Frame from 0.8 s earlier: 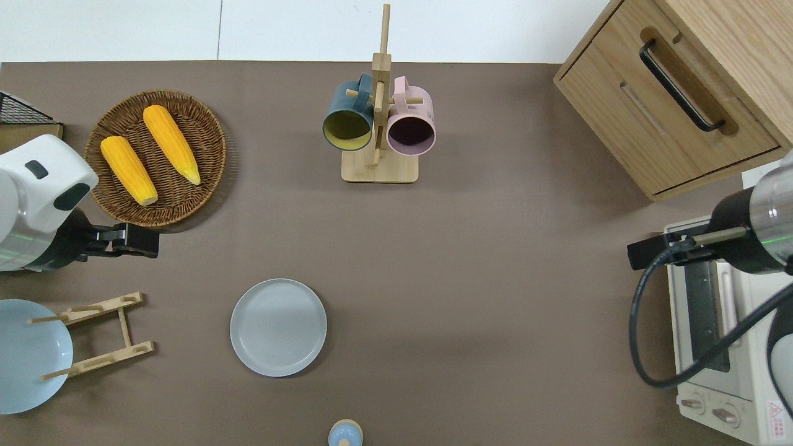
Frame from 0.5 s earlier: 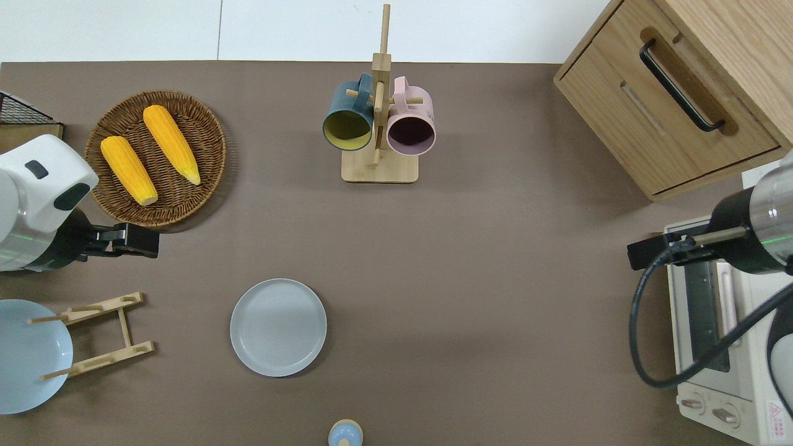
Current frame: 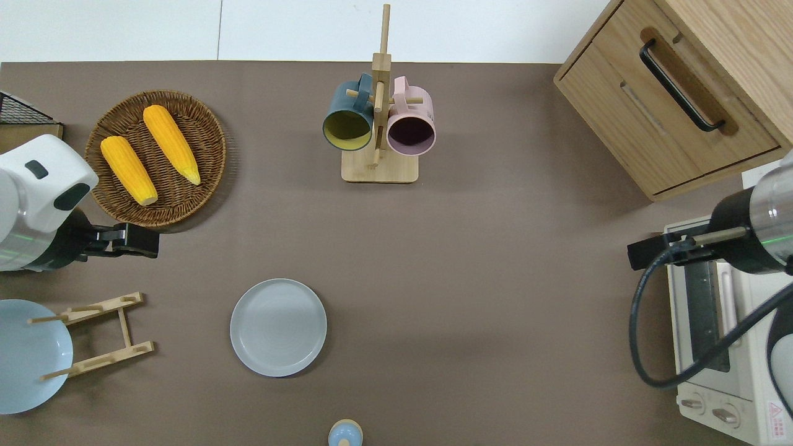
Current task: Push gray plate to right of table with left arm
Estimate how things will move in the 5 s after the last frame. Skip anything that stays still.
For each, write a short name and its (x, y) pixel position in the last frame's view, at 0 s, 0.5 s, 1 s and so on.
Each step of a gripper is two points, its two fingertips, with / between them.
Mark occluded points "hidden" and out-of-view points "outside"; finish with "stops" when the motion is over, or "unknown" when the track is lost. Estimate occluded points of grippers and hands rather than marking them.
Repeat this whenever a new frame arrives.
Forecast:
gray plate: (279, 327) (279, 327) (279, 327) (279, 327) (279, 327) (279, 327) (280, 325) (282, 324) (283, 323) (285, 321) (303, 313)
robot's left gripper: (153, 251)/(88, 255) (159, 258)/(95, 263) (190, 303)/(131, 309) (220, 332)/(166, 338) (228, 333)/(178, 340) (247, 324)/(202, 332) (253, 322)/(218, 329) (243, 324)/(237, 325) (242, 324)/(239, 324) (242, 324)/(239, 324) (264, 324)/(261, 325)

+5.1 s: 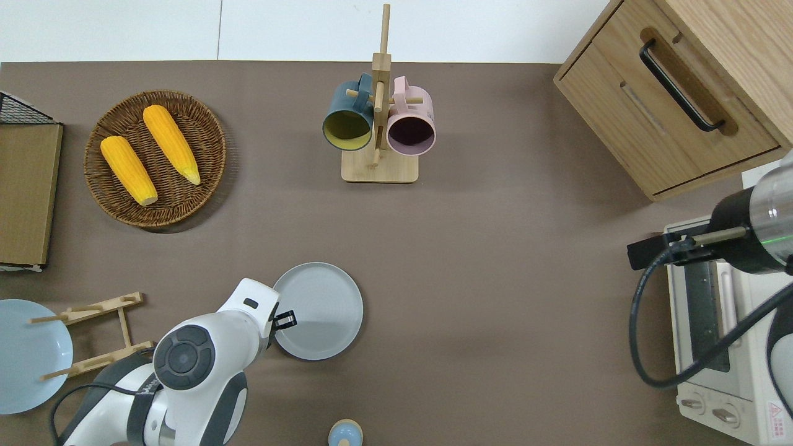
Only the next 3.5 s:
gray plate: (316, 311) (375, 304) (416, 299) (421, 298) (425, 297) stops
robot's left gripper: (276, 324)/(273, 325) (334, 322)/(332, 323) (380, 320)/(378, 322) (392, 316)/(381, 323) (405, 308)/(366, 330) (362, 300)/(315, 314) (281, 292)/(224, 300) (225, 283)/(162, 288)

